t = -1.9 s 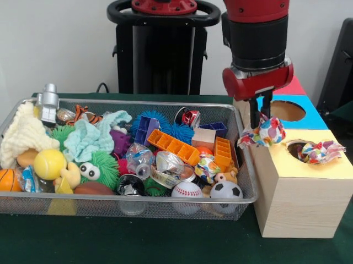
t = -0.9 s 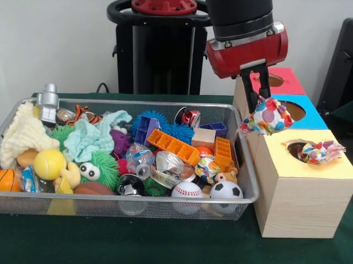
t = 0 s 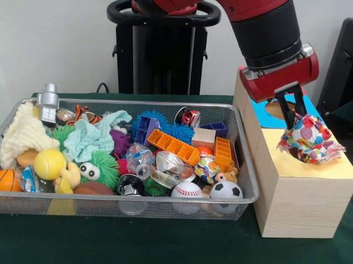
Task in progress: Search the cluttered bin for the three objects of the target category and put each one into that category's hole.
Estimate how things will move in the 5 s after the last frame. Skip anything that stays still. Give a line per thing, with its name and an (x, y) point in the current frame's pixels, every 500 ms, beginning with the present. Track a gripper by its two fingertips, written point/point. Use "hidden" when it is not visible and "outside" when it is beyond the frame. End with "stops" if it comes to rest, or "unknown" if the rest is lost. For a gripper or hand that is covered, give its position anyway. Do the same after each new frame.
crumpled polka-dot paper: (305, 134) (304, 144) (308, 150) (310, 153) (311, 157) (311, 160) (311, 159) (312, 159) (310, 158) (310, 157) (308, 154)
gripper: (296, 127)/(296, 127) (296, 137)/(296, 137) (298, 147)/(298, 147) (299, 151)/(299, 151) (303, 163)/(303, 163) (313, 163)/(302, 168) (313, 163)/(302, 168) (306, 164)/(302, 166) (300, 164)/(300, 164) (300, 163)/(300, 163) (297, 157)/(297, 157)

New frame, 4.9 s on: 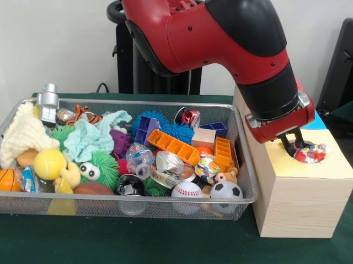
crumpled polka-dot paper: (308, 155) (309, 153) (312, 152) (314, 152) (314, 152) (313, 152) (309, 153) (306, 156) hidden (301, 162) (301, 162)
crumpled polka-dot paper: (317, 153) (315, 152) (316, 151) (318, 151) (318, 151) (317, 152) (313, 153) (309, 157) hidden hidden hidden
gripper: (297, 158)/(297, 158) (297, 155)/(297, 155) (317, 146)/(296, 156) (316, 145)/(295, 156) (311, 147)/(300, 152) (302, 150)/(302, 150) (300, 151)/(300, 151) (291, 159)/(291, 159) (290, 170)/(290, 170) (298, 172)/(292, 174) (306, 170)/(290, 176)

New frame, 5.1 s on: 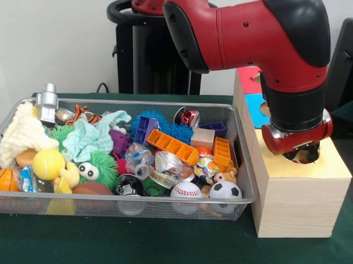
gripper: (306, 170)/(290, 176) (306, 170)/(290, 176) (302, 169)/(289, 173) (288, 162)/(288, 162) (288, 160)/(288, 160) (296, 157)/(288, 160) (296, 156)/(288, 160) (295, 147)/(287, 150) (275, 140)/(251, 148) (232, 137)/(209, 142) (201, 136)/(179, 139)

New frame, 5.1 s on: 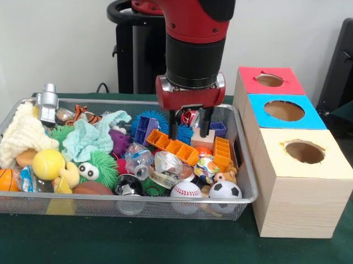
gripper: (197, 136)/(175, 139) (193, 138)/(171, 141) (189, 143)/(167, 145) (174, 165)/(152, 167) (168, 171)/(146, 173) (177, 163)/(155, 166) (189, 154)/(168, 158) (212, 149)/(191, 155) (223, 149)/(202, 156) (224, 157)/(204, 163) (219, 165)/(200, 172)

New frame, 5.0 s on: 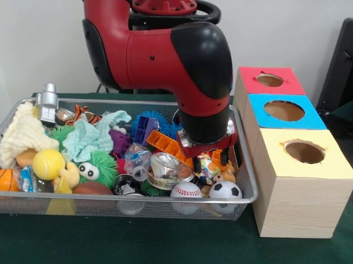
crumpled multicoloured paper: (207, 169) (205, 171) (203, 171) (201, 172) (202, 171) (204, 162) (210, 137) (220, 118) (248, 119) (282, 116) (306, 114)
crushed silver can: (164, 171) (162, 173) (161, 176) (160, 179) (159, 180) stops
long orange toy brick: (172, 149) (169, 151) (167, 153) stops
gripper: (219, 166)/(200, 172) (212, 173)/(194, 178) (210, 175)/(191, 180) (202, 176)/(194, 179) (198, 177)/(197, 177) (198, 169)/(198, 169) (208, 135)/(207, 135) (211, 117)/(210, 117) (234, 123)/(233, 124) (280, 114)/(280, 114) (301, 113)/(301, 113)

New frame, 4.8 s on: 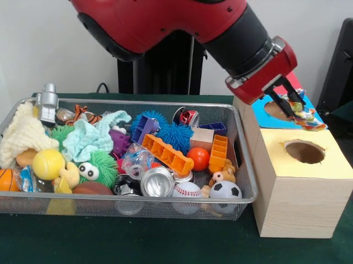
crumpled multicoloured paper: (303, 112) (311, 118) (314, 124) (308, 128) (303, 132) (304, 148) (308, 155) (309, 154) (306, 149) stops
gripper: (296, 112)/(296, 112) (311, 119)/(310, 119) (314, 133)/(314, 133) (305, 135)/(304, 135) (300, 138)/(299, 138) (298, 151)/(298, 151) (293, 162)/(293, 162) (294, 161)/(294, 161) (293, 154)/(292, 154) stops

